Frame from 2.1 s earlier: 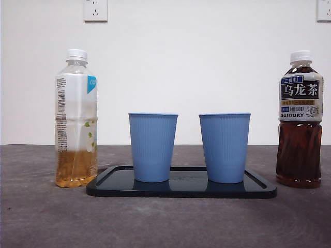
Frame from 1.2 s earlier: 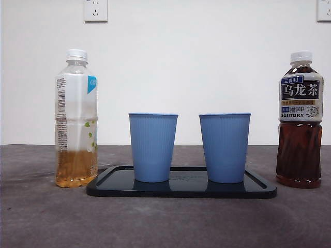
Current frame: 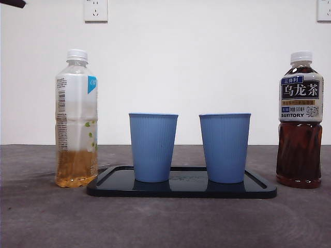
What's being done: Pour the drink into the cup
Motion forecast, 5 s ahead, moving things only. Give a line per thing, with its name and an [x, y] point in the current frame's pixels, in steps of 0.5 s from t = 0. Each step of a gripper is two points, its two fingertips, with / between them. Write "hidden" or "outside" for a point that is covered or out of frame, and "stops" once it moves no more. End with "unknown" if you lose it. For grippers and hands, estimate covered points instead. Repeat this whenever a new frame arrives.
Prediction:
dark oolong tea bottle: [300, 120] [300, 120] [300, 120] [300, 120] [300, 120] [300, 120] [294, 121] [301, 103] [310, 93] [305, 95] [301, 90]
left gripper: [58, 0]/[24, 6] [55, 0]/[21, 14] [54, 0]/[20, 21] [58, 0]/[23, 30] [60, 0]/[25, 33] [60, 0]/[25, 34] [58, 2]/[22, 38] [56, 5]/[19, 42] [56, 12]/[18, 48] stops
right gripper: outside outside [311, 44]/[330, 67] [293, 99]/[330, 113] [279, 106]/[319, 118] [278, 107]/[295, 115] [271, 106]/[284, 114] [278, 95]/[287, 101] [300, 99]/[305, 102] [299, 109]/[301, 108] [299, 107]/[297, 106]

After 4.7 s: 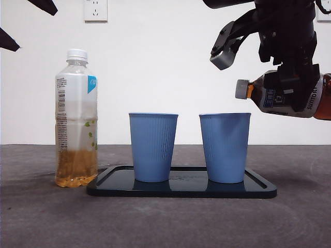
dark oolong tea bottle: [303, 96] [300, 87] [300, 81] [302, 87] [303, 94] [298, 105] [291, 117] [291, 120] [296, 120] [298, 120] [298, 120]
left gripper: [56, 13]/[18, 49] [56, 13]/[18, 49] [56, 13]/[18, 49] [56, 13]/[18, 49] [56, 13]/[18, 49] [56, 13]/[18, 49] [56, 13]/[18, 49] [55, 14]/[17, 50] [51, 26]/[10, 57] [65, 61]/[23, 84] [86, 93]/[45, 108]
right gripper: [299, 111]/[299, 110] [298, 105]/[296, 103] [299, 98]/[296, 97] [289, 90]/[294, 92] [282, 85]/[292, 90] [279, 95]/[290, 99] [273, 105]/[284, 108] [268, 104]/[292, 108] [280, 69]/[319, 79] outside outside

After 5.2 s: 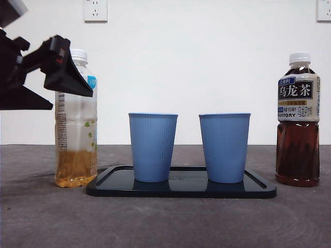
clear bottle of yellow tea: [77, 119] [77, 119] [76, 119] [59, 117] [46, 91] [61, 92] [71, 91] [71, 84] [68, 83] [71, 86] [71, 107]
left gripper: [93, 94]/[52, 107] [103, 104]/[73, 114] [97, 110]/[84, 114] [86, 112]/[74, 114] [71, 98]/[62, 99] [81, 107]/[76, 105] [84, 110]/[86, 106] [80, 105]/[84, 101] [90, 100]/[88, 97] [101, 87]/[88, 87] [95, 101]/[82, 104]

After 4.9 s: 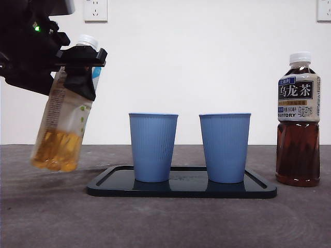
clear bottle of yellow tea: [70, 105] [74, 113] [74, 119] [71, 119] stops
left gripper: [94, 99]/[81, 101] [98, 107]/[84, 110] [98, 107]/[69, 110] [76, 59]/[31, 69] outside outside outside outside outside outside outside

